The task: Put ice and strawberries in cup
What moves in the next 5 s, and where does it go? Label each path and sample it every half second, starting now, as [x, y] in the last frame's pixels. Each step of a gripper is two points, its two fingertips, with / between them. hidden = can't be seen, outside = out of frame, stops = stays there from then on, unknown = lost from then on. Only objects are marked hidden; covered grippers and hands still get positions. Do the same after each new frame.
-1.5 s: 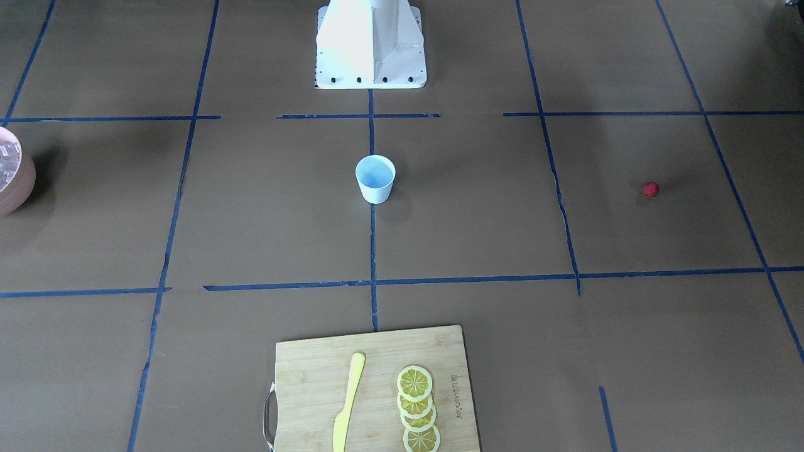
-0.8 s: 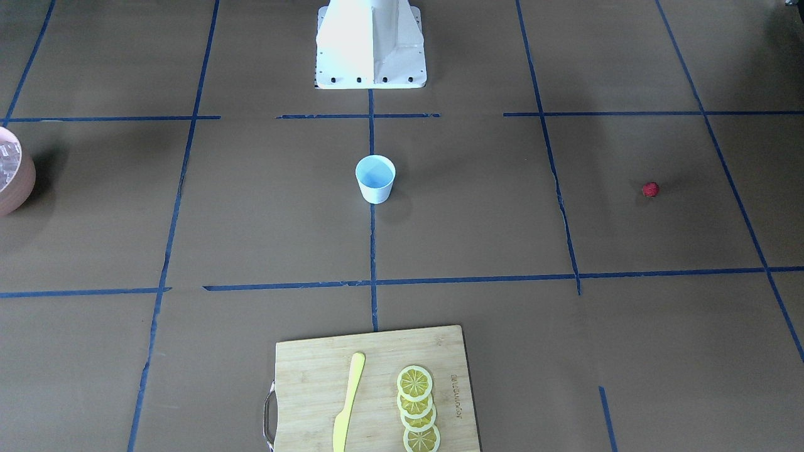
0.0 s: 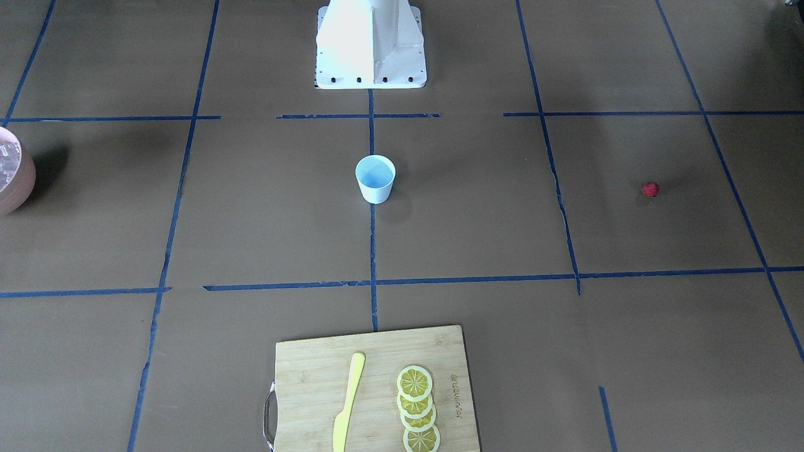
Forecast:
clear ice cube: hidden hidden hidden hidden hidden hidden hidden hidden hidden [182, 214] [254, 195]
left gripper: outside outside outside outside outside outside outside outside outside [175, 214]/[193, 210] [246, 195]/[263, 193]

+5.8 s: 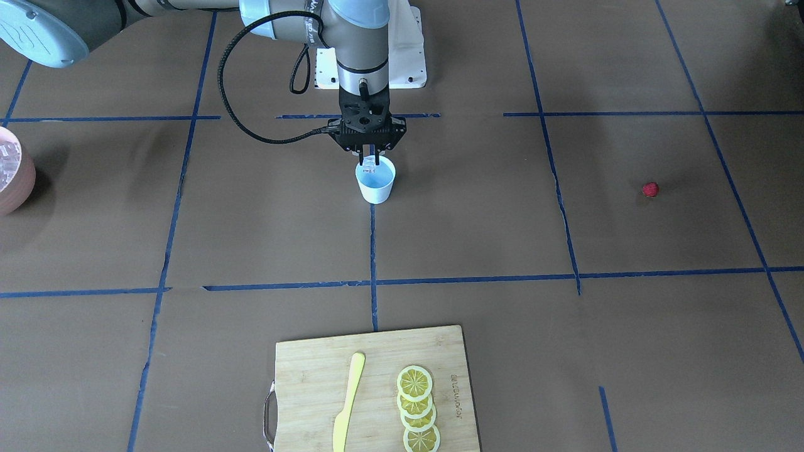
left gripper: [361, 164]/[377, 164] [352, 163]/[387, 162] [332, 168]/[380, 166] [288, 185]/[341, 180] [175, 200]/[234, 186] [36, 206]/[98, 180] outside outside outside outside outside

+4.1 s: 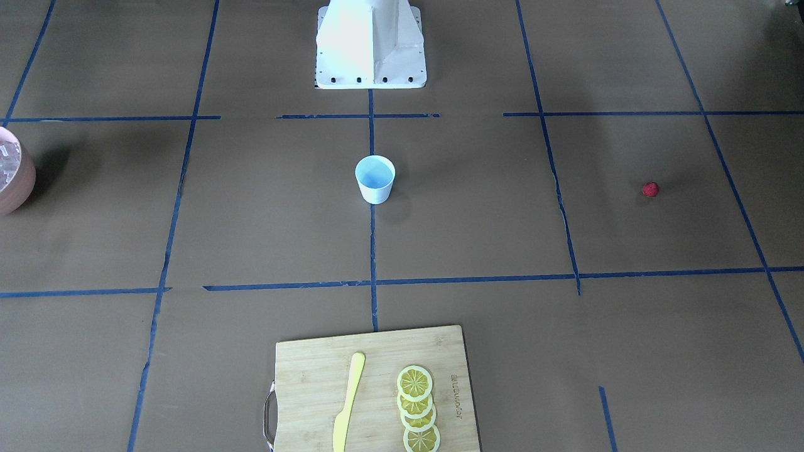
clear ice cube: hidden hidden hidden hidden hidden hidden hidden [27, 155] [147, 161] [260, 166] [333, 162]
left gripper: outside outside outside outside outside outside outside [26, 164]/[26, 148] [142, 168]/[152, 160] [251, 171]/[270, 169] [324, 165]/[342, 165]

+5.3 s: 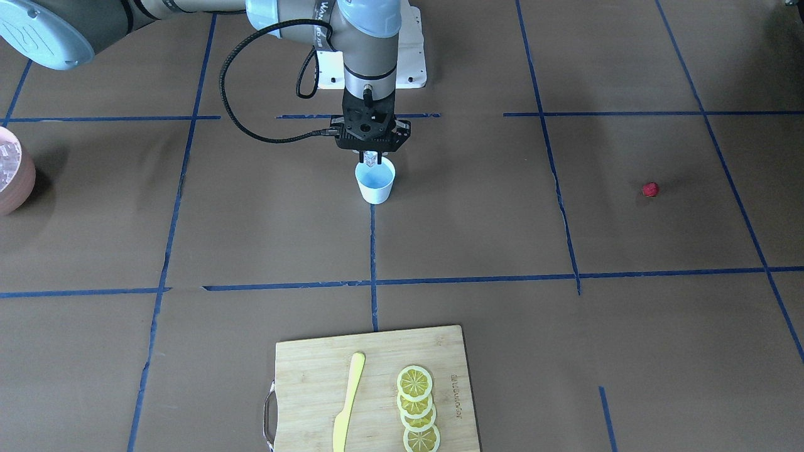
clear ice cube: [371, 159] [371, 168] [372, 177] [373, 183] stops
left gripper: [362, 162]/[379, 163] [355, 164]/[386, 164] [349, 166]/[392, 164] [334, 174]/[387, 168] [260, 192]/[317, 177] [162, 188]/[203, 170] [63, 181]/[84, 161] [0, 176]/[9, 154] outside outside outside

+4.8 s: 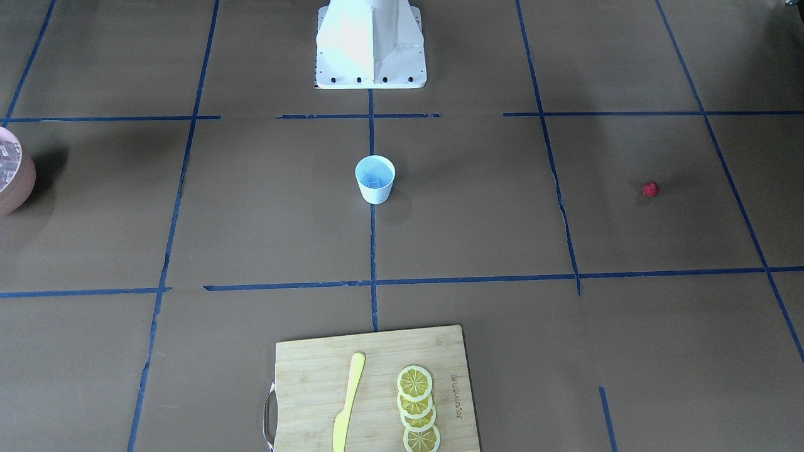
clear ice cube: hidden hidden hidden hidden [55, 200] [182, 212] [301, 186] [347, 174] [376, 169] [376, 177] [377, 182]
left gripper: outside outside outside outside [49, 202]/[63, 194] [172, 212]/[192, 208] [294, 187]/[310, 184] [339, 176]/[355, 174] [366, 168]/[385, 167] [357, 165]/[395, 163] [322, 175]/[374, 170]

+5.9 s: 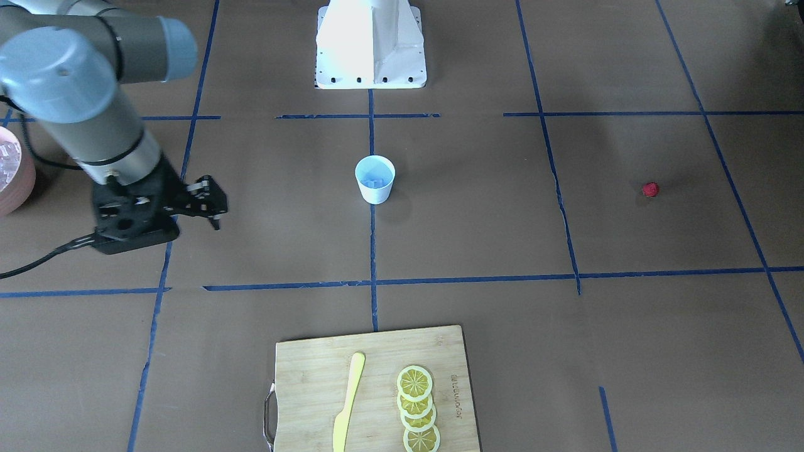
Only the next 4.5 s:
right gripper: outside outside outside [786, 168]/[803, 178] [711, 177]/[762, 186] [664, 187]/[709, 191] [649, 190]/[686, 192] [646, 191]/[672, 193] [642, 192]/[659, 193] [637, 190]/[655, 192]

